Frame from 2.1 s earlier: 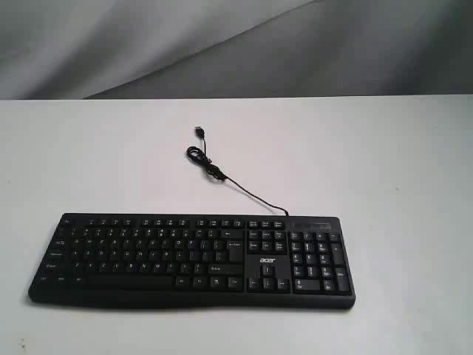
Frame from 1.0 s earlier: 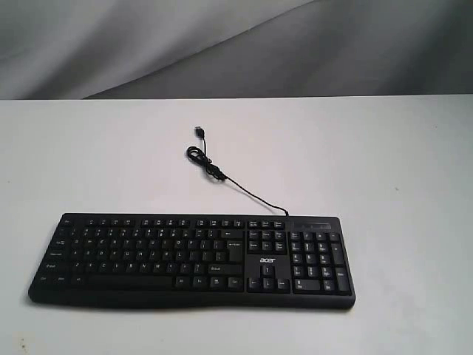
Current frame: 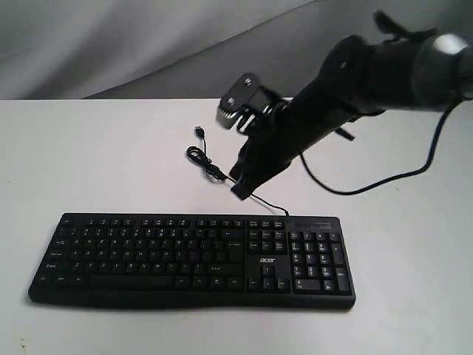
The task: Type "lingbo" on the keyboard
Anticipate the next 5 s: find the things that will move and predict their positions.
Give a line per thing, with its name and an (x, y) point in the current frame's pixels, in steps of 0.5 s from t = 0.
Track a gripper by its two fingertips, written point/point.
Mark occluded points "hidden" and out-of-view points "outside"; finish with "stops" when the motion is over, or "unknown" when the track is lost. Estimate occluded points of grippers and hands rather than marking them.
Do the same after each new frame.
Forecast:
robot's right gripper: (235, 176)/(235, 176) (173, 232)/(173, 232) (174, 244)/(174, 244) (172, 250)/(172, 250) (174, 252)/(174, 252) (174, 250)/(174, 250) (157, 236)/(157, 236) (159, 241)/(159, 241) (160, 242)/(160, 242) (161, 241)/(161, 241) (140, 255)/(140, 255)

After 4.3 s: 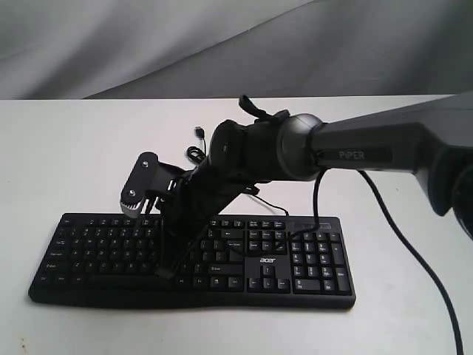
robot's right gripper: (161, 241)/(161, 241) (151, 243)/(151, 243) (139, 263)/(139, 263) (140, 264)/(140, 264) (114, 247)/(114, 247) (117, 249)/(117, 249) (120, 253)/(120, 253) (121, 255)/(121, 255) (121, 260)/(121, 260) stops

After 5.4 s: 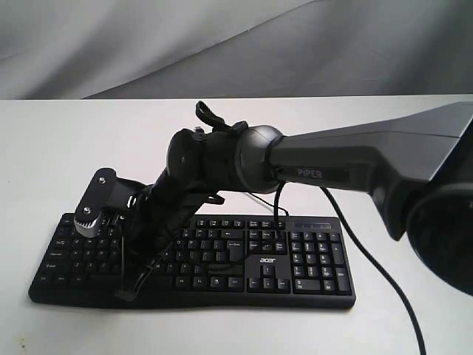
robot's right gripper: (123, 263)/(123, 263) (123, 266)/(123, 266) (144, 235)/(144, 235) (171, 240)/(171, 240) (172, 241)/(172, 241) (166, 216)/(166, 216) (154, 48)/(154, 48) outside outside outside outside

